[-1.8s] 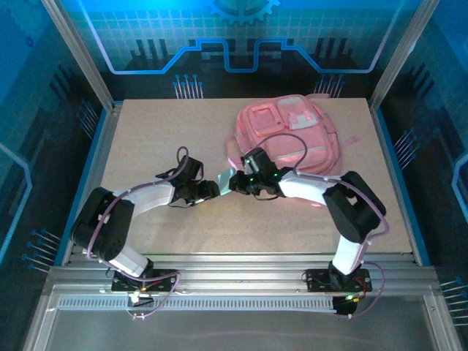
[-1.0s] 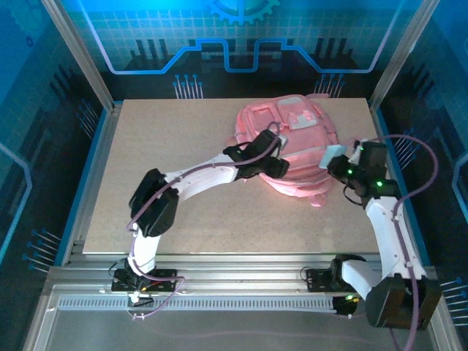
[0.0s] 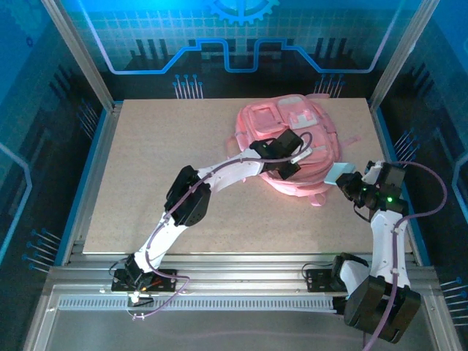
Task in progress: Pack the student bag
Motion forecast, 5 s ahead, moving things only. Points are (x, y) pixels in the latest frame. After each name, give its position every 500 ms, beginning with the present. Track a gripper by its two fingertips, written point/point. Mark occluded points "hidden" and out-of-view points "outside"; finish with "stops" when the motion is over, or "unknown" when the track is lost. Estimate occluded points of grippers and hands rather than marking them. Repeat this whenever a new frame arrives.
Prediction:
light blue flat box: (339, 173) (326, 165) (307, 156) (291, 150) (288, 151) (290, 151) (291, 151) hidden hidden hidden hidden
robot's left gripper: (290, 166)/(290, 166) (286, 154)/(286, 154) (287, 146)/(287, 146) (290, 139)/(290, 139) (289, 140)/(289, 140) (289, 139)/(289, 139) (287, 141)/(287, 141) (269, 130)/(283, 129) (236, 142)/(250, 137) (239, 146)/(249, 142) (240, 148)/(248, 144)
robot's right gripper: (337, 180)/(338, 181) (325, 171)/(326, 172) (302, 162)/(302, 164) (291, 146)/(291, 147) (291, 145)/(296, 157) (308, 154)/(311, 158) (295, 153)/(298, 156) (301, 161)/(310, 167) (266, 173)/(278, 179) (256, 162)/(264, 166) (259, 164)/(262, 166)

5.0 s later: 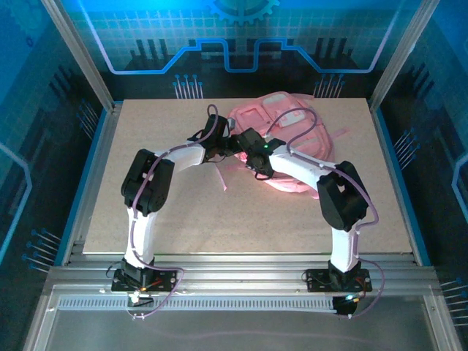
pink backpack: (282, 140) (282, 139) (282, 139) (281, 139) (281, 139) (280, 139) (277, 138) (274, 137) (272, 137) stops
robot's left gripper: (240, 148)/(248, 144) (239, 146)/(250, 142) (247, 142)/(247, 142) (245, 140)/(245, 140) (245, 140)/(245, 140) (244, 140)/(245, 140) (242, 140)/(243, 140) (237, 137)/(237, 137) (236, 137)/(236, 137) (230, 134)/(231, 133) (228, 135)/(232, 133)
robot's right gripper: (259, 164)/(262, 166) (262, 167)/(262, 167) (278, 177)/(278, 177) (280, 174)/(284, 175) (268, 169)/(277, 169) (268, 174)/(278, 174) (267, 176)/(273, 176) (264, 173)/(264, 173) (268, 175)/(268, 175) (285, 177)/(286, 177) (253, 169)/(264, 166)

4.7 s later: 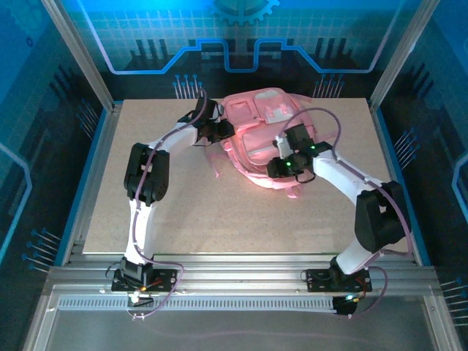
robot's left gripper: (229, 134)/(232, 133) (228, 135)/(232, 133) (228, 136)/(232, 134) (226, 129)/(230, 128) (222, 132)/(232, 126) (232, 170)/(242, 160) (243, 161)/(243, 161) (240, 162)/(240, 162) (229, 159)/(232, 156) (219, 158)/(231, 148) (236, 184)/(247, 175)
robot's right gripper: (270, 172)/(278, 171) (254, 171)/(263, 169) (253, 171)/(255, 171) (260, 172)/(260, 172) (267, 177)/(267, 177) (254, 170)/(254, 170) (254, 174)/(254, 174) (280, 177)/(280, 177) (293, 173)/(295, 173) (262, 169)/(275, 168) (257, 170)/(269, 168)

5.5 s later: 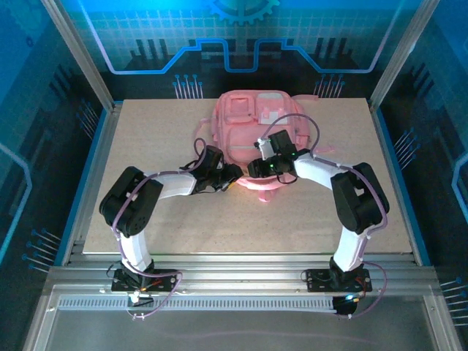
pink backpack: (261, 138) (261, 137) (261, 136) (262, 135) (262, 135) (262, 135) (263, 134) (267, 131) stops
robot's left gripper: (235, 181)/(241, 176) (228, 180)/(238, 170) (234, 167)/(241, 154) (235, 161)/(242, 148) (240, 159)/(248, 147) (241, 161)/(250, 148) (242, 158)/(247, 152) (246, 150)/(246, 150) stops
robot's right gripper: (249, 171)/(257, 169) (249, 169)/(261, 165) (260, 165)/(268, 163) (266, 168)/(273, 168) (265, 172)/(271, 171) (265, 171)/(271, 171) (265, 171)/(270, 171) (260, 167)/(270, 165) (259, 164)/(271, 160) (259, 161)/(267, 159) (255, 158)/(260, 158)

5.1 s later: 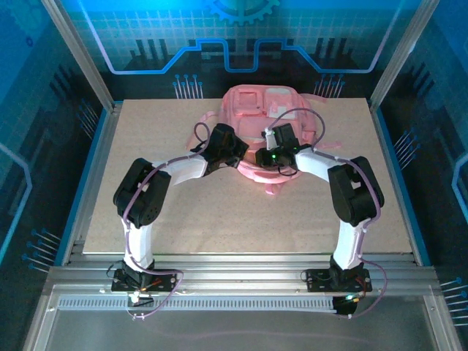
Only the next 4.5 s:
pink backpack: (267, 132) (266, 134) (265, 136) (263, 138) (259, 140) (255, 142) stops
robot's left gripper: (247, 149)/(247, 149) (249, 149)/(249, 149) (249, 151)/(249, 151) (237, 149)/(237, 149) (233, 148)/(233, 148) (220, 145)/(221, 143) (209, 157)/(221, 138) (229, 166)/(229, 166) (221, 167)/(230, 151) (162, 156)/(183, 144)
robot's right gripper: (257, 158)/(258, 158) (263, 159)/(264, 159) (287, 163)/(287, 163) (292, 155)/(292, 155) (283, 139)/(283, 139) (278, 156)/(278, 156) (243, 167)/(243, 167) (243, 176)/(243, 176) (251, 174)/(264, 167) (301, 175)/(325, 171)

